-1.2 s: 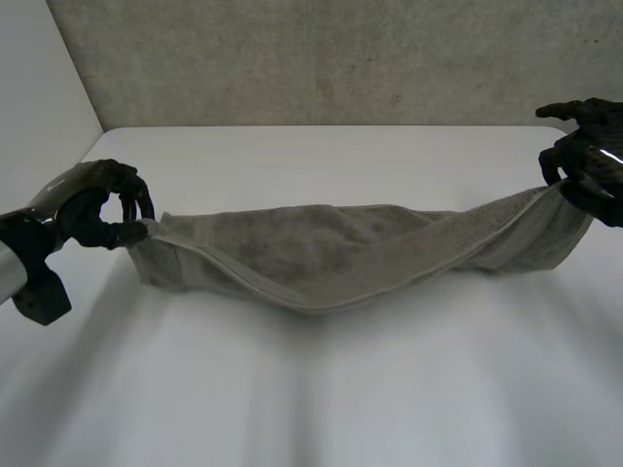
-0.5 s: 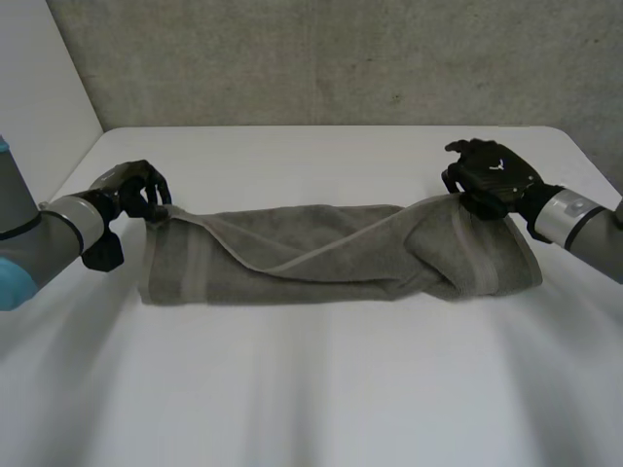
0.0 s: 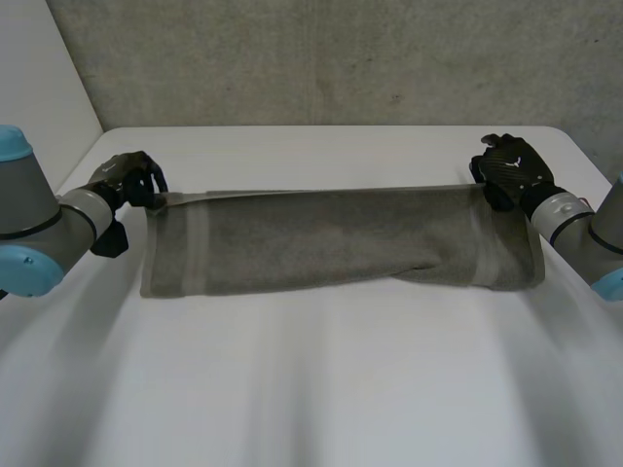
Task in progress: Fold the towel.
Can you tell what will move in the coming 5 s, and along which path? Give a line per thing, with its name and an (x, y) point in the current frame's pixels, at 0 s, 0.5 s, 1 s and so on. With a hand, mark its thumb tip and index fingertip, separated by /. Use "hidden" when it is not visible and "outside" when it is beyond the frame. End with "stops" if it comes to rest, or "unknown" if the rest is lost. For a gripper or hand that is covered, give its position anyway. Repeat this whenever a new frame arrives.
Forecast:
gray towel: (341, 240) (339, 243) (337, 247) (337, 247) (337, 247) (376, 252) (402, 258) (373, 259) (358, 259) (369, 264) (381, 274)
left hand: (163, 202)/(165, 193) (167, 206)/(170, 197) (167, 209)/(159, 139) (180, 308)/(198, 232) (171, 310)/(182, 235) (169, 309)/(179, 233) (168, 310)/(178, 233) (174, 306)/(186, 229) (217, 297)/(235, 218) (269, 303)/(291, 222) (272, 318)/(294, 234)
right hand: (488, 193)/(478, 182) (474, 196)/(463, 184) (497, 186)/(475, 115) (518, 276)/(482, 218) (523, 284)/(507, 251) outside outside (374, 200)/(348, 171) (383, 276)/(347, 230) (462, 317)/(441, 280) (456, 286)/(440, 267)

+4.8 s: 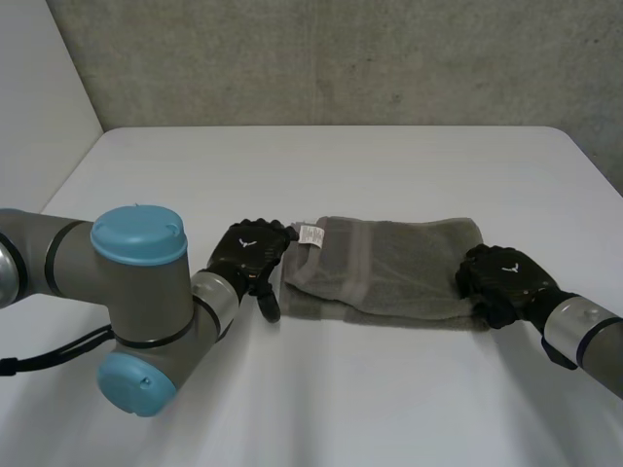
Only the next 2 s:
gray towel: (385, 272) (377, 277) (350, 274) stops
left hand: (274, 319)/(297, 235) (269, 315)/(290, 232) (270, 293)/(285, 208) (299, 279)/(310, 197) (322, 299)/(336, 223)
right hand: (477, 310)/(463, 294) (424, 250)/(406, 228) (337, 297)/(308, 250) (396, 291)/(367, 209) (397, 295)/(374, 219)

